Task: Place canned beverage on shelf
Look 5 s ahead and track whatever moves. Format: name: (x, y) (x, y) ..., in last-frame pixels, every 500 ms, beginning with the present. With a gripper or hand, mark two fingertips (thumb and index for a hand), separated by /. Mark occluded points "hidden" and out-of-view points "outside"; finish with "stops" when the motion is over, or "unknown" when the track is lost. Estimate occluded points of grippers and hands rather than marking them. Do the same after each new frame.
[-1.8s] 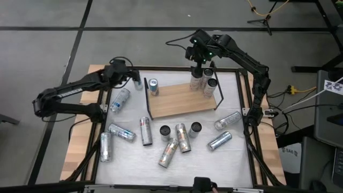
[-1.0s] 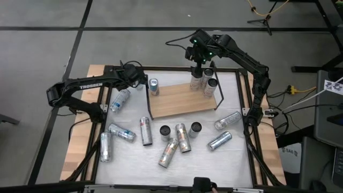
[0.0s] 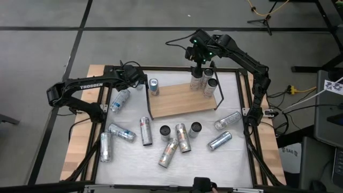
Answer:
silver and blue beverage can: (138, 84) (138, 84) (138, 84) (138, 84) (138, 84) (138, 84) (138, 89) (139, 93) (139, 95) (139, 98) (138, 104)
robot's left gripper: (131, 78)/(141, 78) (130, 77)/(140, 77) (130, 77)/(140, 77) (130, 77)/(140, 77) (131, 78)/(139, 77) (132, 78)/(140, 79) (133, 81)/(140, 83) (138, 86)/(143, 90) (140, 88)/(144, 93) (140, 91)/(143, 97) (136, 97)/(138, 103)

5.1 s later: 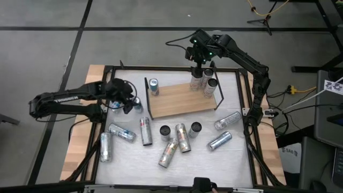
passerby's hand: outside outside outside outside outside outside (56, 43)/(60, 40) (42, 127)/(46, 125) (46, 148)/(50, 143) outside outside

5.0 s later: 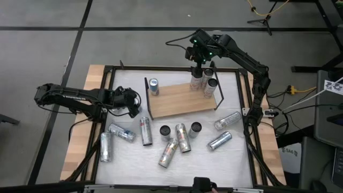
silver and blue beverage can: (137, 105) (137, 105) (138, 99) (139, 92) (149, 86) (158, 90) (157, 95) stops
robot's left gripper: (133, 97)/(139, 105) (134, 100)/(138, 105) (132, 98)/(135, 105) (133, 86)/(134, 94) (149, 78)/(149, 88) (160, 82)/(159, 90) (159, 88)/(159, 96) (157, 88)/(158, 96) stops

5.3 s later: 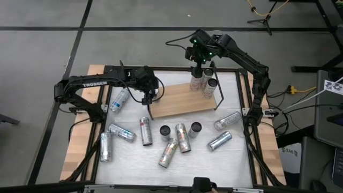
robot's left gripper: (156, 86)/(156, 95) (155, 88)/(156, 97) (156, 87)/(156, 96) (156, 87)/(156, 96) (156, 86)/(156, 97) (155, 86)/(156, 97) (154, 84)/(156, 96) (155, 92)/(156, 104) (159, 101)/(159, 113) (159, 104)/(159, 118) (159, 105)/(159, 119)
robot's right gripper: (188, 71)/(190, 59) (188, 71)/(190, 59) (188, 71)/(190, 59) (188, 71)/(190, 59) (188, 71)/(190, 59) (189, 71)/(190, 60) (194, 79)/(194, 66) (204, 104)/(203, 90) (217, 132)/(217, 118) (219, 151)/(219, 137) (219, 151)/(219, 138)

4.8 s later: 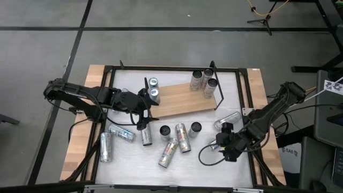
silver and blue beverage can: (220, 140) (220, 140) (220, 140) (220, 140) (220, 140) (220, 141) (219, 143) (217, 147) (210, 145) (201, 141) (192, 133)
robot's left gripper: (159, 105)/(159, 119) (159, 106)/(159, 119) (158, 106)/(159, 119) (158, 106)/(159, 119) (158, 106)/(159, 119) (158, 105)/(159, 118) (158, 105)/(159, 118) (158, 105)/(159, 118) (161, 104)/(162, 117) (165, 111)/(164, 126) (178, 124)/(177, 139)
robot's right gripper: (219, 151)/(218, 138) (221, 154)/(220, 141) (221, 151)/(219, 137) (222, 149)/(220, 136) (221, 150)/(219, 137) (220, 149)/(218, 137) (219, 149)/(217, 137) (217, 151)/(215, 143) (206, 159)/(205, 150) (195, 150)/(196, 140) (189, 136)/(192, 127)

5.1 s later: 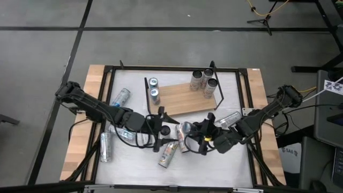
silver and blue beverage can: (190, 130) (187, 131) (185, 131) (183, 133) (182, 135) (183, 137) (183, 139) stops
robot's left gripper: (180, 124)/(179, 139) (183, 119)/(184, 135) (183, 120)/(184, 135) (183, 121)/(184, 136) (181, 126)/(182, 140) (181, 128)/(182, 141) (185, 132)/(185, 145) (186, 133)/(186, 145) (188, 135)/(188, 147) (188, 137)/(188, 147) (188, 138)/(188, 148)
robot's right gripper: (188, 135)/(191, 126) (186, 136)/(189, 127) (185, 136)/(187, 126) (183, 136)/(185, 126) (185, 141)/(186, 132) (186, 144)/(187, 135) (187, 146)/(188, 137) (189, 149)/(190, 140) stops

